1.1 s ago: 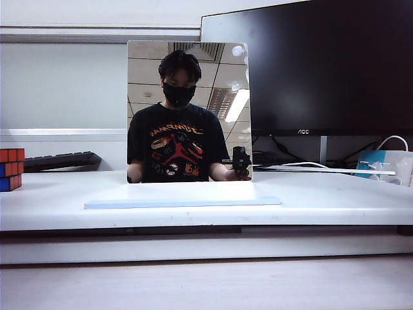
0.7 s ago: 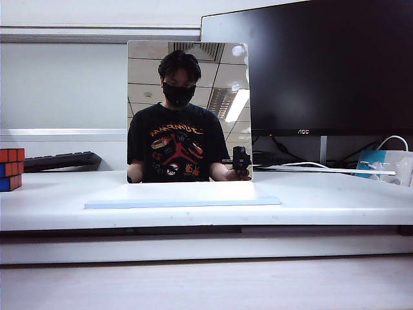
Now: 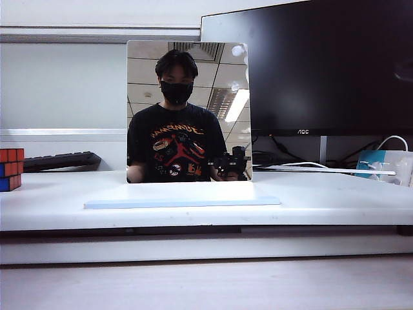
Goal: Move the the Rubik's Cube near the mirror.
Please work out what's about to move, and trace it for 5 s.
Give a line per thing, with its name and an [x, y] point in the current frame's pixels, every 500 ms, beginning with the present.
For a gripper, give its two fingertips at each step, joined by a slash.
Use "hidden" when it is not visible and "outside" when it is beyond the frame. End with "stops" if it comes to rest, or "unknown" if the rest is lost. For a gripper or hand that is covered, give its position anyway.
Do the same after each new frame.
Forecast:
Rubik's Cube: [9, 170] [9, 170] [9, 170] [9, 170] [7, 165] [91, 149] [180, 140] [170, 159] [177, 166] [180, 169] [181, 170]
robot's left gripper: outside outside outside outside/[30, 143] outside/[23, 174] [100, 168]/[123, 148] [176, 153]/[211, 137] [163, 175]/[199, 161] [176, 184]/[211, 169] [170, 185]/[222, 169] [149, 124]/[207, 112]
robot's right gripper: [406, 60]/[406, 60] [404, 50]/[404, 50] [404, 51]/[404, 51] [405, 51]/[405, 51] [407, 53]/[407, 53] stops

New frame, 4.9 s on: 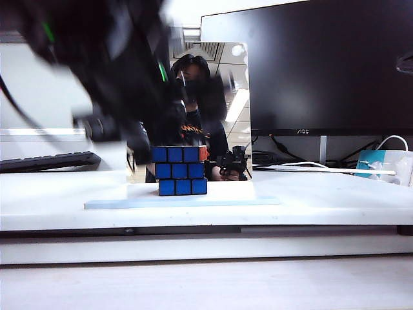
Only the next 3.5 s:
robot's left gripper: [156, 140]/[212, 128] outside outside outside outside outside outside outside
robot's right gripper: [408, 54]/[408, 54] outside outside stops

